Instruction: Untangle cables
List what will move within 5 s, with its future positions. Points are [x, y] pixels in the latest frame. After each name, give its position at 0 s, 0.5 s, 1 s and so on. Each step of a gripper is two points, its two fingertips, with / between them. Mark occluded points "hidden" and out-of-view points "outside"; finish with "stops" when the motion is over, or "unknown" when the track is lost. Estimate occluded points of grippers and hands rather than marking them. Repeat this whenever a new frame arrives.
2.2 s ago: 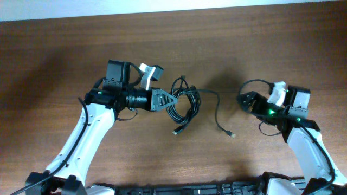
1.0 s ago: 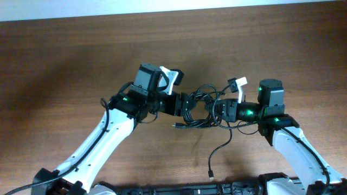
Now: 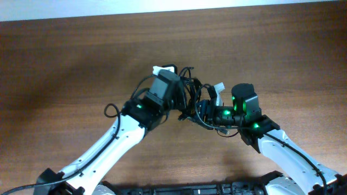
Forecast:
black cable bundle: [191, 96] [186, 100] [184, 100] [185, 100] [188, 98] [193, 102] [196, 107] [197, 103] [194, 101] [189, 104] [186, 111]
robot's left gripper: [179, 91]/[180, 91] [174, 96]/[174, 96] [176, 104]/[177, 105] [185, 105]/[185, 106] [190, 99]/[191, 100] [186, 93]/[187, 93] [193, 109]/[194, 112] [182, 99]/[184, 99] [179, 97]/[180, 97] [175, 98]/[175, 98] [163, 102]/[163, 102]
robot's right gripper: [183, 112]/[188, 117] [185, 113]/[185, 113] [193, 109]/[193, 109] [194, 96]/[194, 96] [190, 91]/[190, 91] [218, 84]/[222, 84] [201, 106]/[201, 104] [202, 95]/[202, 95] [202, 93]/[202, 93] [203, 85]/[214, 82] [196, 90]/[205, 80]

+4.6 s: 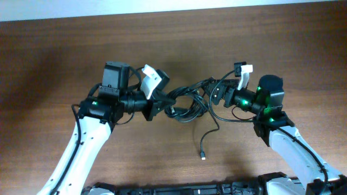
black cable bundle: [188, 105] [186, 113] [175, 113] [178, 123] [183, 119] [183, 115] [185, 116] [185, 117] [178, 113] [156, 103] [135, 97]
robot's left gripper: [174, 100]/[174, 100] [165, 104]/[165, 104] [163, 109]/[163, 110] [173, 120]/[173, 120] [149, 99]/[172, 104] [160, 112]/[169, 104] [169, 112]/[169, 112] [127, 97]/[141, 83] [154, 108]/[170, 106] [135, 100]/[137, 100] [117, 97]/[118, 96]
robot's right gripper: [203, 85]/[214, 81] [195, 89]/[206, 82] [226, 81]/[242, 84] [184, 126]/[186, 113] [185, 113]/[185, 112] [185, 111]/[185, 111] [188, 113]/[188, 113] [189, 114]/[190, 113] [178, 109]/[179, 108] [179, 114]/[193, 112] [180, 113]/[194, 111]

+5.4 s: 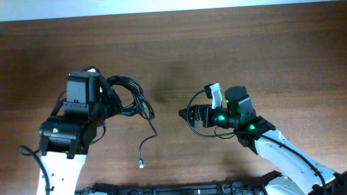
black cable bundle: [130, 99] [131, 102] [134, 104] [142, 107] [148, 118] [154, 121] [157, 121] [159, 117] [161, 112] [158, 100] [157, 91]
robot's left gripper: [110, 99]/[111, 99] [107, 101]/[108, 101] [118, 103]/[119, 103] [129, 103]/[130, 103] [139, 109]/[140, 109] [144, 111]/[145, 111] [128, 108]/[153, 119] [123, 117]/[146, 110] [135, 114]/[151, 108] [152, 107]/[153, 107] [136, 89]/[136, 90]
robot's right gripper: [180, 113]/[194, 111] [180, 113]/[194, 111] [180, 113]/[194, 111] [177, 108]/[186, 107] [170, 119]/[173, 107] [158, 113]/[161, 106] [163, 112]/[163, 112] [163, 110]/[164, 110] [166, 104]/[166, 104] [173, 98]/[176, 97] [182, 93]/[187, 83]

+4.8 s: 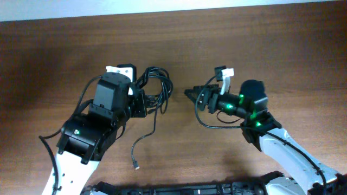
black cable bundle: [155, 92] [160, 90] [163, 91] [161, 98] [160, 96] [160, 91] [160, 96] [160, 100] [161, 100] [162, 102] [160, 105]
robot's left gripper: [138, 93]/[138, 93] [142, 87]/[142, 87] [148, 87]/[148, 87] [158, 90]/[158, 90] [154, 87]/[154, 87] [143, 84]/[143, 84] [147, 93]/[151, 89] [142, 96]/[152, 92] [151, 93]/[151, 93] [150, 97]/[150, 96] [150, 98]/[150, 98]
robot's right gripper: [186, 92]/[193, 88] [176, 77]/[178, 75] [167, 72]/[169, 74] [163, 70]/[165, 72] [183, 75]/[183, 75] [202, 77]/[205, 76] [200, 86]/[209, 89] [205, 89]/[219, 95] stops

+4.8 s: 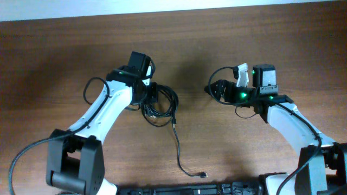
black cable bundle: [161, 105] [159, 105] [155, 100] [146, 98] [153, 96] [157, 93] [157, 92] [158, 94] [165, 94] [161, 91] [154, 89]
robot's left gripper: [150, 99]/[150, 99] [143, 98]/[143, 98] [135, 96]/[136, 96] [126, 92]/[126, 92] [129, 92]/[130, 92] [139, 94]/[139, 94] [140, 94]/[140, 94] [138, 90]/[138, 90] [157, 92]/[158, 92] [143, 86]/[143, 86] [135, 83]/[135, 83]
robot's right gripper: [206, 89]/[221, 94] [206, 89]/[221, 94] [173, 128]/[175, 119] [159, 135]/[159, 135] [151, 113]/[151, 113] [167, 66]/[166, 66] [172, 61]/[172, 61] [162, 95]/[162, 95] [171, 98]/[172, 98] [178, 88]/[193, 83] [174, 130]/[175, 129]

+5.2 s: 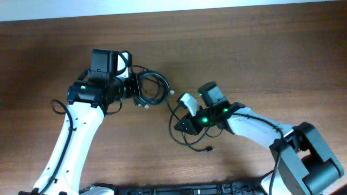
black cable bundle: [152, 89] [153, 100] [159, 107] [170, 112] [172, 111] [172, 111] [172, 111] [173, 110] [168, 110] [155, 113] [148, 117]
robot's left gripper: [139, 85]/[139, 85] [140, 96]/[140, 96] [144, 105]/[144, 105] [163, 105]/[163, 106] [153, 102]/[175, 110] [150, 94]/[168, 97] [156, 94]/[179, 97] [99, 130]/[127, 115] [130, 148]/[144, 128] [134, 140]/[145, 119] [138, 129]/[138, 129]
robot's right gripper: [175, 128]/[178, 125] [189, 113]/[192, 111] [188, 113]/[193, 111] [179, 119]/[182, 117] [178, 119]/[179, 118] [178, 119]/[179, 118] [178, 119]/[179, 118] [178, 119]/[179, 118] [177, 116]/[178, 116] [153, 114]/[153, 114] [153, 120]/[154, 117]

